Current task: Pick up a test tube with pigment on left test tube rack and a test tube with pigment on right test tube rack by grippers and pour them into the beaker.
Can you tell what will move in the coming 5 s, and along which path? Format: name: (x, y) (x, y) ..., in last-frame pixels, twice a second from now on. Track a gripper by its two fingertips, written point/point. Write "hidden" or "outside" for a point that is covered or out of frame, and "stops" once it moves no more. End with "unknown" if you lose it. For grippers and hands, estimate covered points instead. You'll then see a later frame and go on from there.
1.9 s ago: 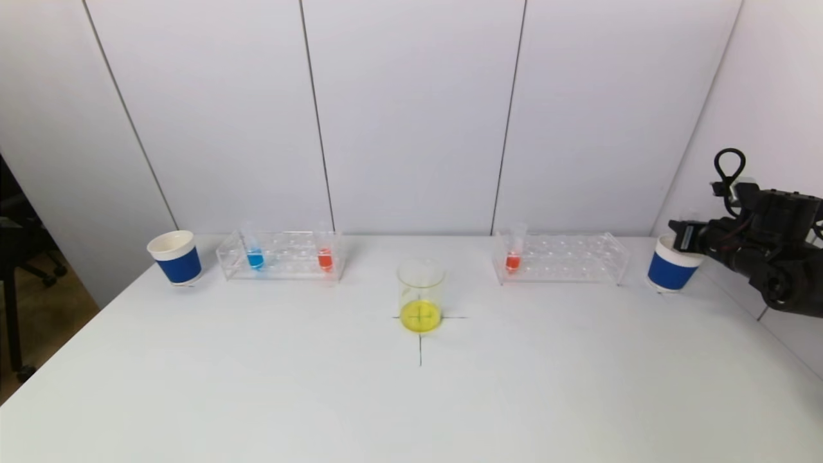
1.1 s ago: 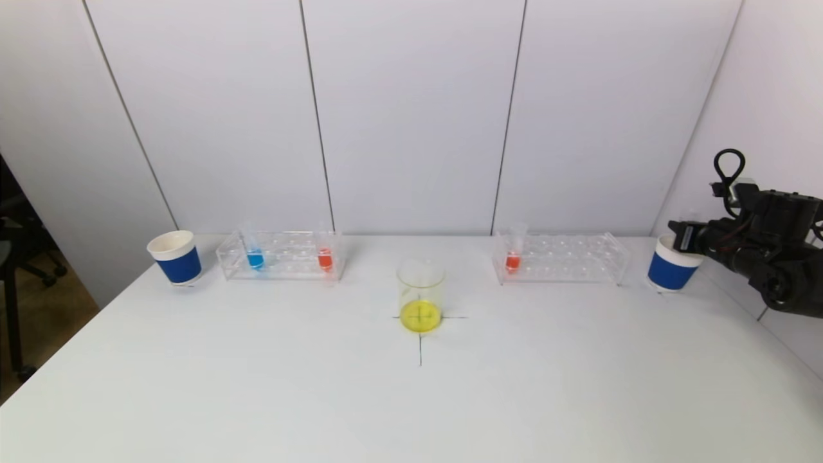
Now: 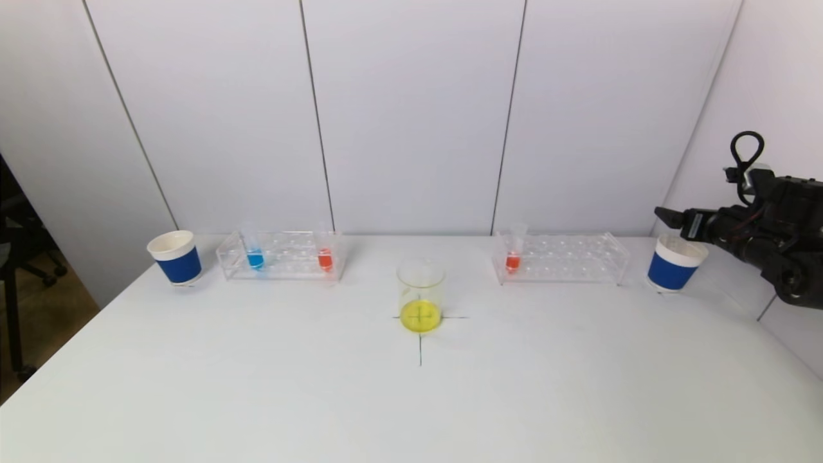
robot's right gripper: (663, 205)/(718, 210) (673, 175)/(732, 179) (709, 160)/(781, 164) (779, 180)/outside outside outside outside outside outside stops

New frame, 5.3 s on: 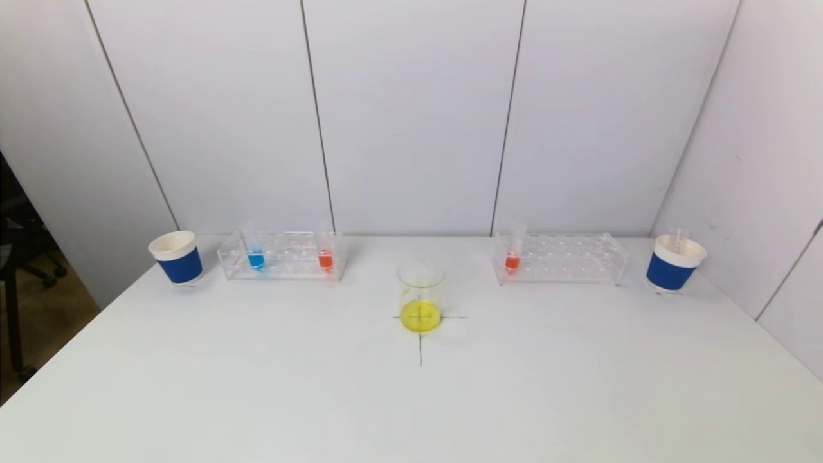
robot's left gripper: outside outside outside outside outside outside outside outside/(19, 188) (42, 146)/(132, 153) (146, 168)/(219, 172) (208, 191)/(274, 195)

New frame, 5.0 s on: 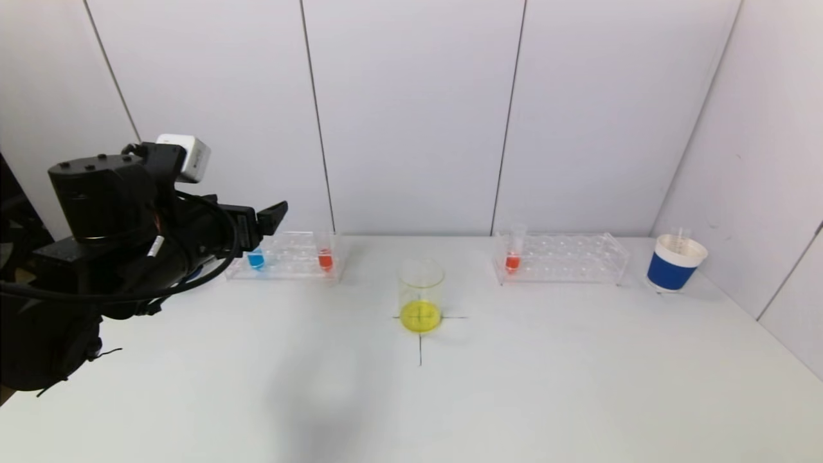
robot's left gripper: (208, 191)/(274, 195) (253, 212)/(312, 217) (271, 227)/(326, 231) (277, 233)/(330, 235) (284, 230)/(336, 230) (289, 231)/(339, 229) (292, 230)/(341, 228) (294, 228)/(343, 226) stops

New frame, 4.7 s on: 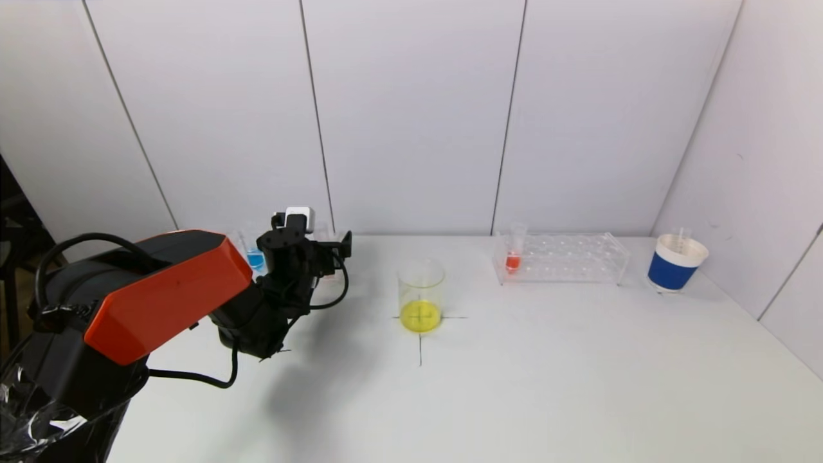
test tube with red pigment: (324, 250) (324, 250) (324, 250) (324, 250) (324, 250) (324, 250) (324, 249) (324, 249) (323, 244) (321, 237) (318, 226)
robot's left gripper: (298, 229)/(345, 227) (300, 230)/(346, 229) (300, 229)/(346, 228) (301, 231)/(347, 229) (302, 232)/(347, 230) (302, 231)/(347, 229) (305, 231)/(343, 229) (318, 230)/(330, 229) (318, 230)/(330, 229) (316, 223)/(328, 222) (312, 206)/(324, 205)

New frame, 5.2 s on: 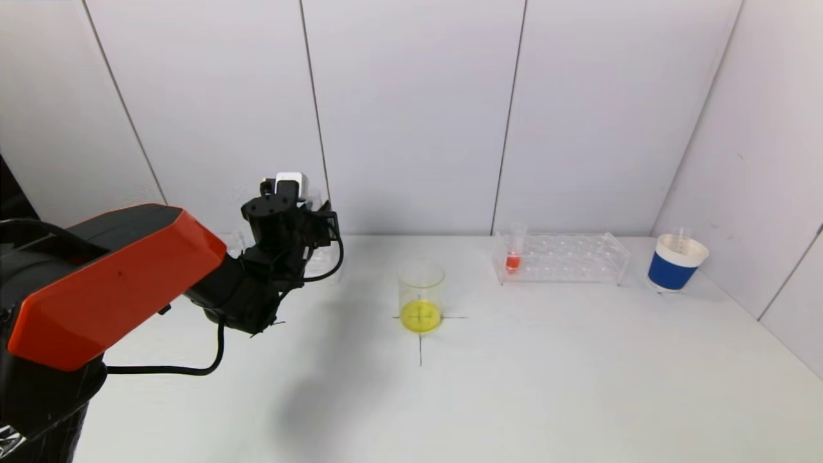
test tube with red pigment: (316, 220) (312, 203) (310, 181) (333, 172) (357, 163) (382, 175) (392, 192) (390, 210) (395, 218) stops
robot's left gripper: (310, 199)/(323, 199) (306, 182)/(318, 182) (304, 162)/(318, 162) (326, 133)/(341, 135) (358, 136)/(372, 140) (387, 151)/(398, 158) (404, 172)/(413, 183) (406, 191)/(411, 204) (417, 207)/(421, 220) (418, 214)/(420, 228) (417, 212)/(418, 227)

